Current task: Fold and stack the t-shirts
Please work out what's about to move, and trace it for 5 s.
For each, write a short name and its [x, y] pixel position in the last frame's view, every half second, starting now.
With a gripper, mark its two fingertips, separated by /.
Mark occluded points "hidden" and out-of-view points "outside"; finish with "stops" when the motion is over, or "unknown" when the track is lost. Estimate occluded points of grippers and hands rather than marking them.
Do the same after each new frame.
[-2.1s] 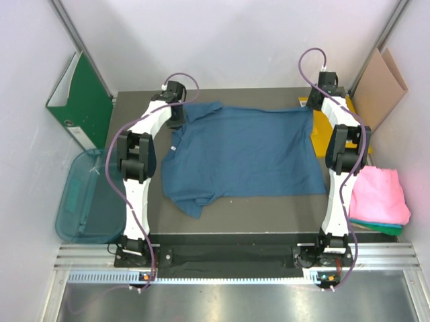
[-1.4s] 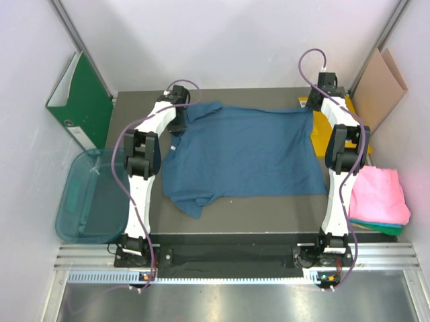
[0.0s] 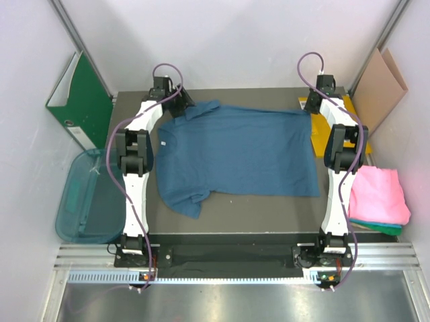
blue t-shirt: [232, 153] [232, 153] [232, 153] [232, 152] [232, 153] [232, 156] [232, 159] [231, 162] stops
robot's left gripper: [185, 112]/[195, 105] [184, 118]/[193, 110] [189, 116]/[191, 115] [187, 110]/[187, 110] [177, 96]/[177, 96] [168, 106]/[168, 106] [166, 128]/[166, 128] [168, 135]/[168, 135] [170, 144]/[170, 144] [157, 165]/[174, 149] [183, 190]/[204, 188]
robot's right gripper: [308, 111]/[308, 111] [308, 111]/[308, 111] [307, 111]/[307, 111] [307, 111]/[307, 111] [306, 111]/[307, 112] [308, 107]/[309, 107] [304, 129]/[304, 130] [303, 137]/[304, 137] [293, 144]/[312, 150] [292, 147]/[313, 152] [292, 159]/[313, 167]

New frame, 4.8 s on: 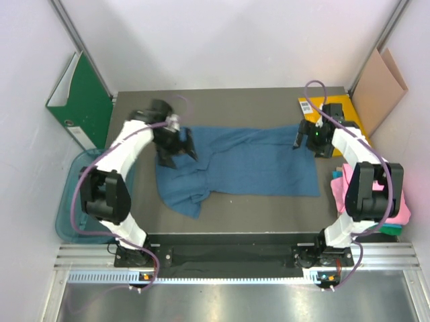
blue t-shirt: [232, 164] [232, 164] [232, 164] [232, 163] [235, 161] [235, 160] [235, 160] [235, 160] [235, 159] [233, 152] [228, 148]
robot's left gripper: [176, 168]/[197, 160] [173, 204]/[195, 205] [186, 210]/[204, 215] [195, 213]/[195, 213] [193, 201]/[193, 201] [191, 198]/[191, 198] [188, 200]/[188, 200] [190, 200]/[190, 200] [188, 202]/[188, 202] [187, 183]/[187, 183] [176, 167]/[176, 167]
robot's right gripper: [294, 148]/[315, 156] [293, 159]/[314, 168] [294, 157]/[314, 167] [309, 167]/[328, 179] [311, 191]/[322, 198] [314, 198]/[314, 198] [306, 183]/[321, 192] [306, 191]/[318, 198] [312, 194]/[313, 194] [314, 170]/[314, 170] [308, 153]/[308, 153]

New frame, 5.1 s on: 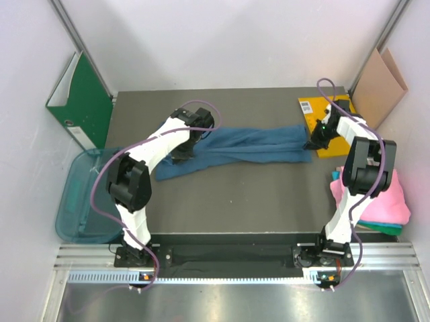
blue t-shirt: [227, 147] [225, 146] [225, 146] [225, 146] [226, 146] [226, 146] [227, 146] [230, 144] [237, 149] [236, 149] [229, 152]
robot's left gripper: [173, 163]/[173, 163] [178, 144]/[178, 144] [158, 136]/[178, 137] [158, 145]/[180, 142] [184, 173]/[204, 166] [194, 178]/[207, 163] [194, 160]/[194, 160] [189, 147]/[189, 147] [201, 123]/[209, 113] [210, 158]/[220, 147] [240, 186]/[240, 186]
robot's right gripper: [305, 148]/[305, 148] [291, 136]/[307, 147] [289, 136]/[306, 146] [290, 142]/[309, 150] [284, 129]/[306, 130] [273, 125]/[293, 124] [272, 132]/[288, 132] [282, 150]/[283, 150] [263, 177]/[278, 176] [255, 157]/[275, 156] [263, 131]/[282, 133]

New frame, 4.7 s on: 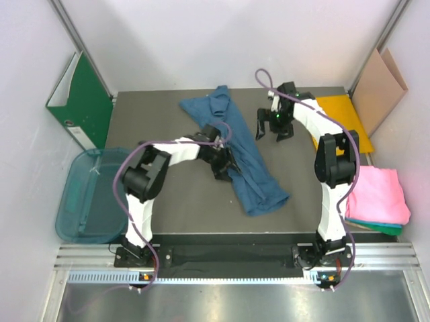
blue t-shirt: [236, 149] [222, 155] [211, 160] [210, 160] [210, 160] [215, 156] [224, 150] [228, 148] [225, 148] stops
robot's left gripper: [233, 179]/[241, 173] [223, 190]/[223, 190] [181, 191]/[199, 185] [181, 202]/[197, 200] [184, 213]/[201, 211] [184, 213]/[201, 213] [190, 214]/[205, 215] [201, 204]/[202, 204] [191, 207]/[191, 207] [181, 211]/[190, 211] [181, 196]/[204, 194]
robot's right gripper: [257, 139]/[277, 141] [262, 141]/[281, 144] [252, 140]/[270, 142] [228, 134]/[244, 135] [227, 124]/[237, 126] [235, 124]/[235, 124] [252, 117]/[252, 117] [251, 118]/[251, 118] [252, 118]/[252, 118] [253, 118]/[254, 118] [255, 131]/[272, 136]

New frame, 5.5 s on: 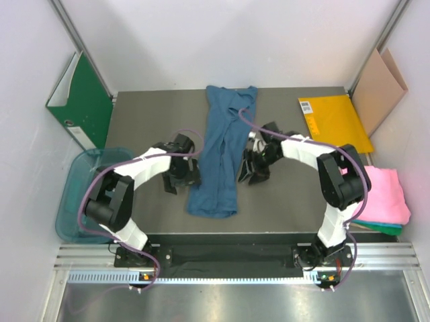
blue t-shirt: [223, 150] [223, 152] [223, 153] [223, 153] [223, 153] [225, 154] [227, 161] [227, 165] stops
robot's left gripper: [178, 193]/[198, 189] [191, 204]/[203, 199] [193, 214]/[193, 214] [194, 213]/[194, 213] [194, 213]/[194, 213] [195, 211]/[195, 211] [197, 221]/[197, 221] [183, 220]/[202, 213] [198, 219]/[210, 216] [212, 231]/[223, 229] [225, 229]/[231, 228]
robot's right gripper: [239, 181]/[248, 184] [223, 213]/[233, 215] [223, 220]/[239, 221] [232, 218]/[252, 224] [222, 212]/[239, 218] [235, 206]/[235, 206] [246, 232]/[246, 232] [218, 230]/[242, 232] [235, 212]/[259, 217] [247, 198]/[270, 205] [252, 196]/[275, 204]

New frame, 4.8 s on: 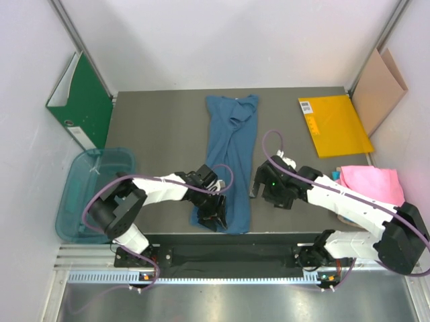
blue t-shirt: [227, 165] [228, 165] [229, 166] [227, 168] [227, 168] [227, 168] [227, 168] [228, 162] [230, 145] [230, 143] [229, 142]
robot's left gripper: [217, 230]/[227, 229] [228, 230]/[228, 230] [231, 220]/[231, 220] [209, 230]/[220, 231] [195, 215]/[216, 217] [184, 228]/[201, 222] [197, 225]/[197, 225] [202, 211]/[202, 211] [215, 167]/[215, 167] [218, 148]/[218, 148] [198, 150]/[216, 140]
robot's right gripper: [252, 196]/[274, 204] [254, 196]/[276, 204] [252, 198]/[275, 205] [250, 198]/[273, 205] [245, 204]/[264, 214] [237, 230]/[251, 237] [238, 233]/[238, 233] [236, 220]/[236, 220] [248, 173]/[248, 173] [246, 149]/[246, 149] [244, 135]/[265, 137]

